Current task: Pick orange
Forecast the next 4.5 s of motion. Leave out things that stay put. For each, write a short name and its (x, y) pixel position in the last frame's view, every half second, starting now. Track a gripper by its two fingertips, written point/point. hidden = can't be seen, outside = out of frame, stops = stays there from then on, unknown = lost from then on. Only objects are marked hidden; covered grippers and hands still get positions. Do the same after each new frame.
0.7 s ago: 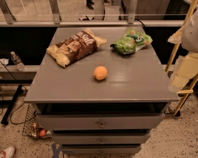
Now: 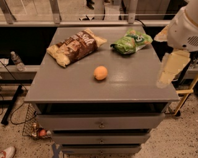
orange: (101, 73) (101, 73) (101, 73) (101, 73) (101, 73) (101, 73) (101, 73) (101, 73) (101, 72) (101, 66)
robot gripper: (161, 85)/(156, 39) (144, 86)/(138, 44) (127, 86)/(120, 49) (115, 86)/(108, 53) (114, 85)/(106, 53) (111, 86)/(105, 55) (109, 86)/(103, 58) (106, 84)/(102, 61) (104, 78)/(102, 65) (105, 72)/(103, 59)

